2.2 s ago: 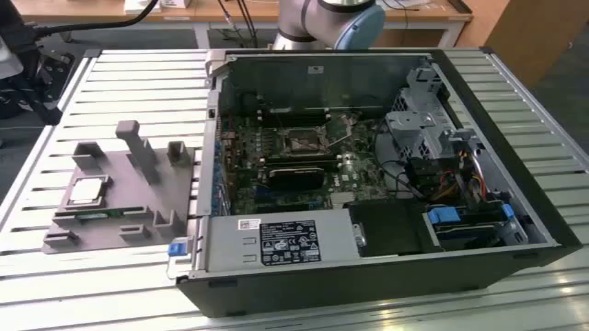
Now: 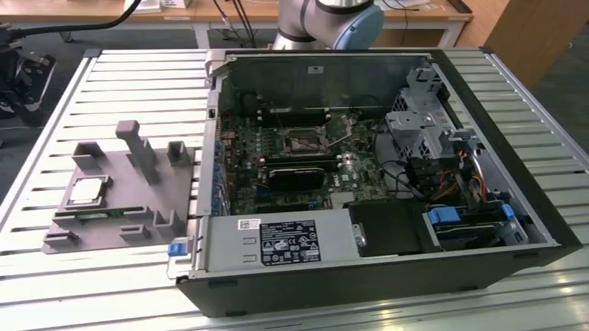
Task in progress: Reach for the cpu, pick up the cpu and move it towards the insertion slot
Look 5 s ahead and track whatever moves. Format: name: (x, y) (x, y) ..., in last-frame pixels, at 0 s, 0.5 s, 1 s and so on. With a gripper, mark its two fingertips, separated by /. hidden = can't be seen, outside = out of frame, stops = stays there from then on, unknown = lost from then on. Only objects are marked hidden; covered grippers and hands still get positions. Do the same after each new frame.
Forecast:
gripper: (39, 122)/(39, 122) (39, 124)/(36, 124) (50, 128)/(29, 129) (60, 133)/(23, 135) (68, 136)/(20, 139) (71, 141)/(24, 144) (73, 146)/(27, 148) (76, 150)/(31, 153) (79, 155)/(34, 157) (81, 159)/(37, 162) (83, 163)/(39, 166)

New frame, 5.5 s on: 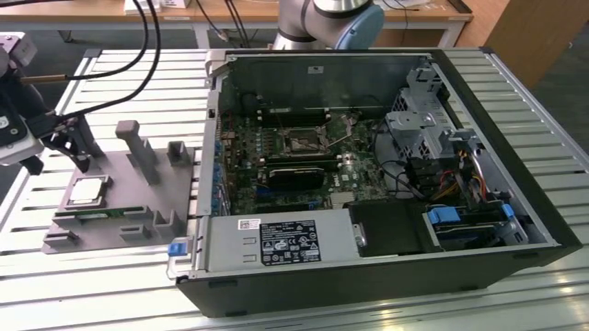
gripper: (85, 167)/(42, 170) (88, 170)/(43, 173) (92, 173)/(45, 176) (94, 177)/(49, 180) (97, 180)/(52, 183) (99, 183)/(55, 186) (101, 184)/(57, 187) (102, 185)/(59, 188) (104, 186)/(61, 189) stops

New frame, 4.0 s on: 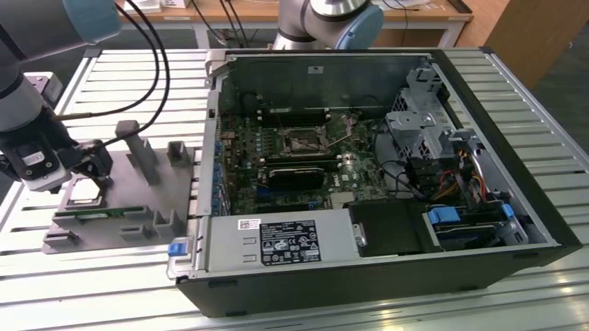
gripper: (104, 186)/(61, 189) (105, 186)/(63, 189) (106, 187)/(64, 190) (108, 187)/(66, 190) (107, 188)/(69, 191) stops

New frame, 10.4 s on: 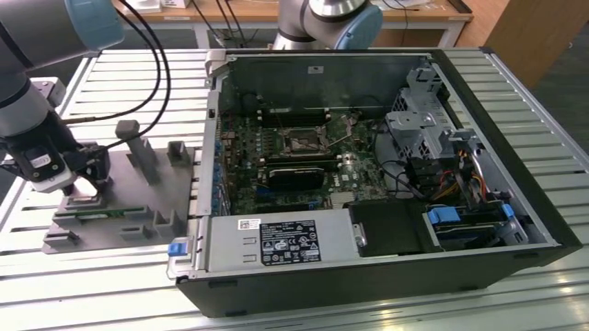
silver square CPU: (85, 188) (81, 184) (78, 181) (76, 178) (75, 177) (74, 176) (72, 174) (71, 173) (70, 172) stops
gripper: (102, 189)/(74, 191) (98, 184)/(70, 186) (95, 181)/(67, 183) (94, 179)/(65, 181) (93, 178)/(64, 180) (92, 177)/(63, 179) (91, 176)/(62, 178) (90, 175)/(61, 177) (90, 174)/(60, 176) stops

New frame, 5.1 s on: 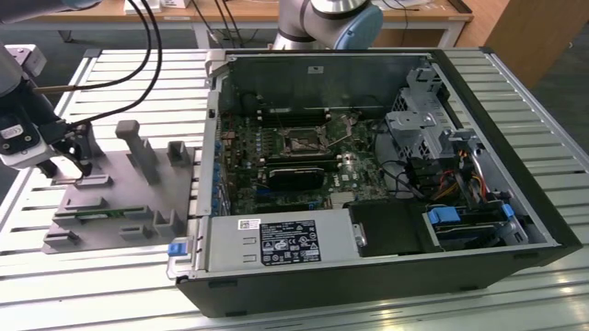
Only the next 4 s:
silver square CPU: (66, 169) (65, 168) (63, 166) (62, 165) (61, 163) (60, 162) (59, 160) stops
gripper: (87, 171)/(57, 173) (86, 169)/(56, 172) (84, 168)/(54, 170) (83, 166)/(52, 168) (82, 165)/(51, 167) (81, 163)/(50, 165) (80, 162)/(48, 164) stops

